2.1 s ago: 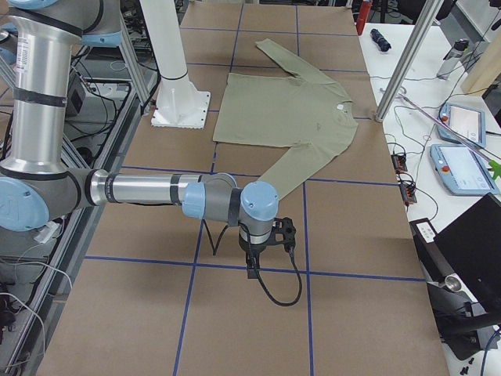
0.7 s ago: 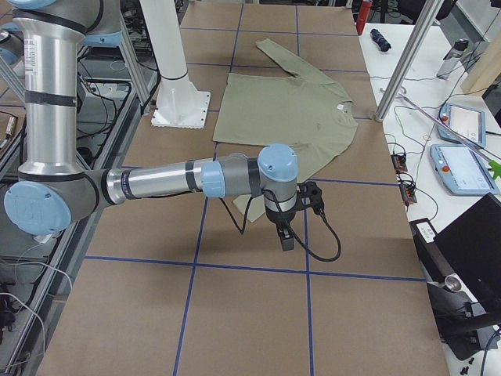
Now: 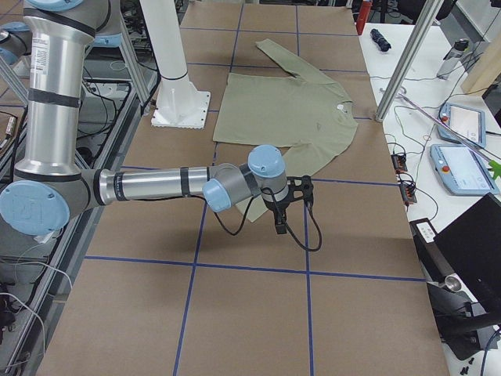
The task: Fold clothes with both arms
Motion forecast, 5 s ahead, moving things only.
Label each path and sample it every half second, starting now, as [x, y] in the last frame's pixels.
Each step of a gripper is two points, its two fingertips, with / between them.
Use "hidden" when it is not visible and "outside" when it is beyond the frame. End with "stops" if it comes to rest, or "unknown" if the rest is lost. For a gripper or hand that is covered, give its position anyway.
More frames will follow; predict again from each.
robot's right gripper: [282, 204]/[283, 229] [275, 199]/[274, 218] [266, 199]/[265, 216] [260, 207]/[258, 222] [257, 208]/[255, 223] [256, 209]/[255, 222] [255, 208]/[254, 222] [255, 211]/[255, 218] [257, 205]/[257, 205] [267, 165]/[267, 166] [289, 112]/[289, 112]

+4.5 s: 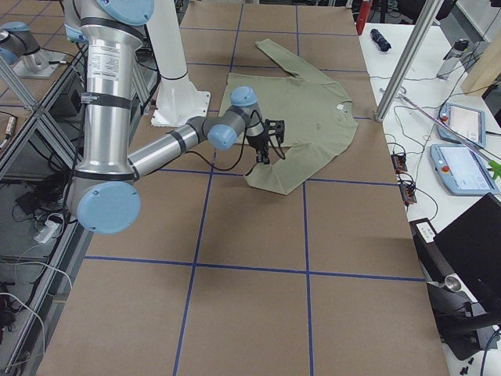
robot's left gripper: outside outside outside outside outside outside outside outside [275, 10]/[268, 16] [267, 27]/[259, 33] [261, 39]/[253, 45]
robot's right gripper: [267, 164]/[267, 164] [289, 111]/[289, 111] [315, 72]/[315, 72] [316, 65]/[316, 65] [312, 60]/[312, 60] [316, 55]/[315, 58] [328, 50]/[325, 60] [335, 73]/[336, 86] [327, 114]/[331, 131] [303, 139]/[306, 158] [300, 142]/[302, 161]

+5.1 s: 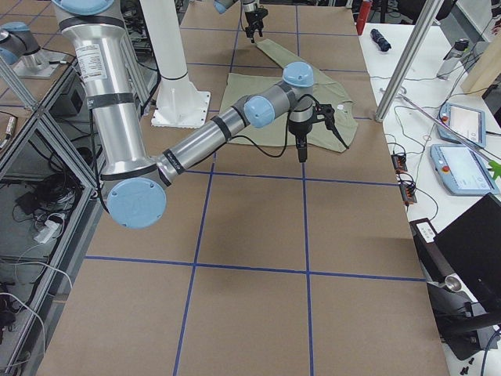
robot's left gripper: [261, 39]/[253, 45] [259, 43]/[254, 47] [258, 44]/[256, 46] [257, 46]/[257, 46] [270, 45]/[270, 45] [302, 44]/[302, 44] [328, 48]/[328, 48] [325, 85]/[325, 85] [304, 117]/[304, 117] [305, 119]/[303, 122] [317, 95]/[310, 104]
robot's right gripper: [300, 142]/[302, 161] [300, 142]/[302, 161] [300, 142]/[302, 162] [300, 142]/[302, 162] [298, 147]/[300, 167] [292, 170]/[298, 190] [291, 187]/[298, 208] [291, 188]/[298, 209] [291, 188]/[298, 209] [294, 184]/[302, 205] [307, 162]/[317, 181]

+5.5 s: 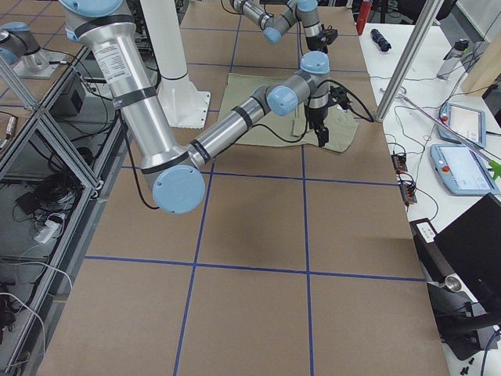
robot's left gripper: [324, 65]/[317, 75] [325, 43]/[316, 51] [324, 40]/[315, 47] stops
robot's right gripper: [312, 129]/[321, 145] [313, 111]/[319, 122] [304, 107]/[309, 116] [299, 112]/[303, 119] [297, 116]/[300, 121] [296, 119]/[299, 122] [297, 120]/[298, 122] [297, 120]/[298, 121] [311, 123]/[311, 123] [326, 135]/[326, 135] [327, 139]/[331, 141]

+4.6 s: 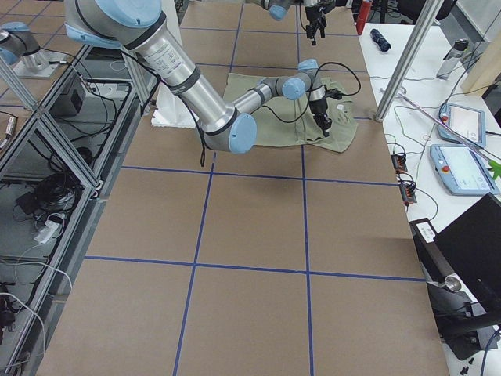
robot's left gripper: [322, 40]/[314, 47] [321, 39]/[313, 46] [309, 39]/[302, 45] [276, 49]/[273, 52] [252, 65]/[252, 68] [238, 73]/[238, 76] [234, 73]/[234, 77] [232, 75]/[232, 78] [232, 77]/[232, 78] [231, 76]/[231, 76] [231, 72]/[231, 72]
robot's right gripper: [326, 137]/[327, 137] [326, 136]/[331, 139] [307, 117]/[312, 129] [270, 110]/[269, 126] [236, 115]/[230, 131] [227, 115]/[221, 131] [227, 116]/[220, 132] [227, 117]/[220, 133] [226, 117]/[220, 133] [224, 119]/[217, 134] [219, 130]/[211, 141]

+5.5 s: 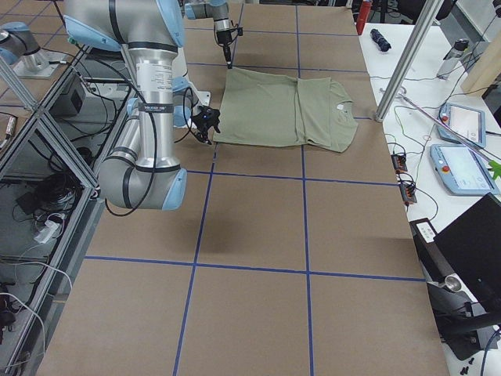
olive green long-sleeved shirt: [284, 110] [284, 110] [284, 109] [280, 106] [267, 101] [274, 105] [280, 108] [286, 111] stops
robot's left gripper: [230, 70]/[230, 71] [230, 70]/[230, 70] [230, 70]/[230, 70] [224, 54]/[224, 54] [216, 29]/[216, 29] [247, 48]/[247, 48] [275, 49]/[275, 49] [297, 60]/[297, 60] [304, 71]/[304, 71] stops
robot's right gripper: [219, 133]/[210, 144] [219, 135]/[213, 143] [218, 138]/[218, 139] [218, 119]/[217, 120] [215, 99]/[214, 100] [246, 98]/[245, 98] [271, 104]/[271, 105] [297, 113]/[297, 114] [313, 129]/[313, 129] [317, 135]/[317, 135] [315, 133]/[314, 138]

